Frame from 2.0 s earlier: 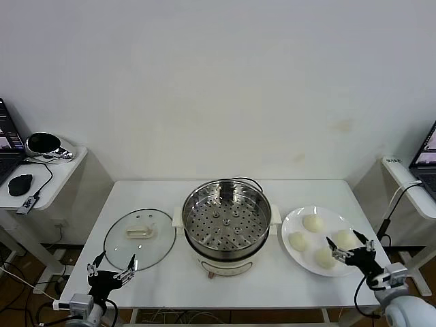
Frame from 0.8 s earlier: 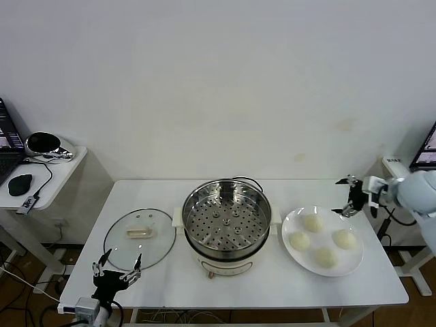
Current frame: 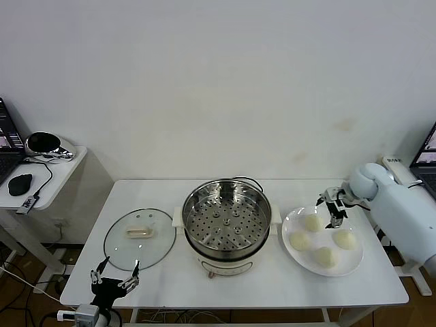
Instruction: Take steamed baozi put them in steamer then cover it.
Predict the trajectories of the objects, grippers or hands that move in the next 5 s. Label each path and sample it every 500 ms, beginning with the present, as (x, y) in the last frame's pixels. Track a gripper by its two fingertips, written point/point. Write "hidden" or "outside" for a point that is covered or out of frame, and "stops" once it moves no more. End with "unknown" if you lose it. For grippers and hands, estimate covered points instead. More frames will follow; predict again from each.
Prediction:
white steamed baozi: (313, 223) (313, 223) (313, 223) (313, 221) (313, 213) (303, 184) (266, 162) (236, 178) (224, 190) (219, 198) (220, 201)
robot's right gripper: (318, 208)/(326, 230) (315, 211)/(323, 232) (315, 213)/(322, 234) (315, 216)/(320, 231) (318, 205)/(322, 219) (299, 165)/(304, 180) (247, 155)/(260, 168) (224, 178)/(241, 185) (217, 193)/(233, 197) (213, 197)/(230, 201) (209, 188)/(233, 196)

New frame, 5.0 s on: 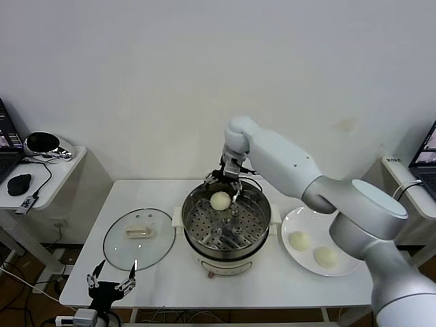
white steamed baozi: (298, 240) (298, 240) (298, 240) (298, 240) (298, 240) (298, 240) (298, 240) (298, 239) (301, 231) (285, 217) (257, 201)
robot's left gripper: (106, 260)/(135, 263) (113, 259)/(142, 263) (118, 260)/(147, 264) (120, 262)/(149, 266) (120, 262)/(149, 266) (119, 264)/(148, 267) (121, 264)/(150, 268) (123, 266)/(152, 270) (126, 265)/(154, 268) (120, 259)/(149, 262) (114, 255)/(143, 258)
robot's right gripper: (209, 188)/(233, 196) (245, 164)/(262, 184) (301, 182)/(310, 206) (307, 206)/(312, 230) (300, 221)/(305, 244) (297, 227)/(302, 250) (298, 229)/(303, 252) (300, 231)/(303, 250) (303, 225)/(305, 242) (292, 196)/(295, 214) (253, 190)/(257, 209)

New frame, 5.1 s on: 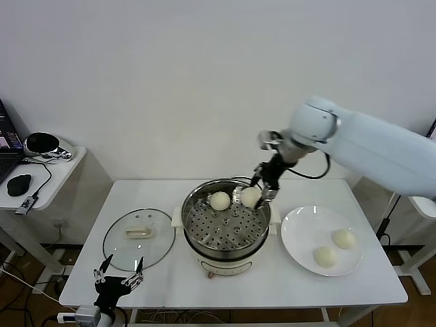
white steamed baozi: (251, 198) (217, 211) (204, 219) (200, 221) stops
robot's left gripper: (113, 255)/(143, 257) (111, 253)/(142, 255) (113, 250)/(143, 252) (113, 250)/(143, 252) (117, 251)/(147, 254) (120, 255)/(151, 258) (122, 258)/(152, 261) (126, 261)/(155, 264) (127, 263)/(156, 265) stops
robot's right gripper: (244, 192)/(249, 210) (215, 205)/(219, 223) (203, 213)/(207, 230) (201, 208)/(205, 230) (220, 189)/(226, 213) (291, 181)/(298, 205) (326, 215)/(335, 239) (330, 234)/(339, 258) (324, 242)/(334, 266) (323, 245)/(332, 267) (328, 248)/(334, 264)

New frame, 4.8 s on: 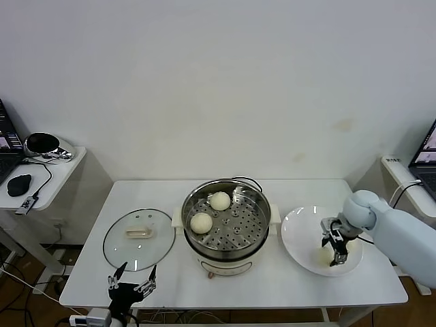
white steamed baozi: (328, 255) (332, 249) (313, 214) (269, 190) (236, 200) (232, 215) (229, 230) (226, 239) stops
robot's left gripper: (128, 262)/(157, 265) (131, 260)/(160, 264) (125, 256)/(154, 259) (117, 255)/(148, 257) (114, 252)/(146, 254) (115, 250)/(146, 253) (117, 249)/(149, 252) (120, 250)/(151, 253) (122, 247)/(153, 250) (128, 251)/(158, 254) (129, 255)/(158, 258)
robot's right gripper: (326, 248)/(333, 266) (330, 239)/(336, 254) (309, 199)/(315, 215) (259, 179)/(271, 192) (221, 202)/(238, 208) (217, 228)/(235, 228) (219, 238)/(236, 236) (215, 238)/(238, 236) (232, 205)/(259, 217) (312, 187)/(325, 211) (339, 206)/(348, 229)

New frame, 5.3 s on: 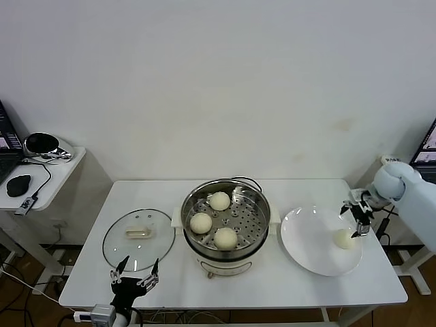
white steamed baozi: (344, 239) (344, 239) (344, 239) (344, 237) (335, 227) (310, 206) (274, 194) (252, 198) (247, 207) (246, 211) (245, 212)
robot's left gripper: (130, 256)/(159, 259) (128, 259)/(157, 262) (129, 260)/(158, 263) (129, 260)/(158, 263) (130, 258)/(159, 262) (126, 252)/(155, 256) (121, 246)/(151, 250) (119, 245)/(149, 249) (121, 247)/(151, 250) (123, 249)/(153, 252) (123, 250)/(153, 253)
robot's right gripper: (344, 217)/(353, 240) (344, 225)/(353, 247) (340, 227)/(349, 248) (341, 229)/(348, 247) (343, 225)/(347, 240) (315, 199)/(320, 215) (270, 183)/(275, 198) (246, 194)/(252, 208) (247, 203)/(253, 216) (245, 202)/(254, 221) (249, 185)/(257, 207)

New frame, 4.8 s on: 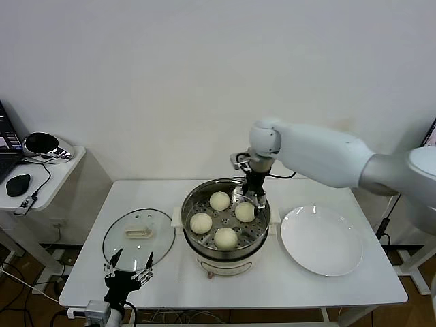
robot's left gripper: (123, 249)/(153, 252) (127, 250)/(156, 252) (126, 244)/(155, 244) (115, 234)/(145, 236) (117, 222)/(139, 235) (131, 225)/(137, 241) (129, 219)/(132, 236) (130, 214)/(134, 231) (130, 210)/(135, 226) (128, 207)/(136, 222) (131, 216)/(135, 223)
robot's right gripper: (248, 195)/(258, 216) (256, 152)/(256, 177) (304, 116)/(284, 138) (356, 170)/(330, 173) (373, 209)/(347, 206) (372, 225)/(346, 220) (360, 231)/(335, 227) (354, 235)/(329, 231) (351, 237)/(326, 233) (348, 239)/(323, 236) (348, 242)/(324, 238)

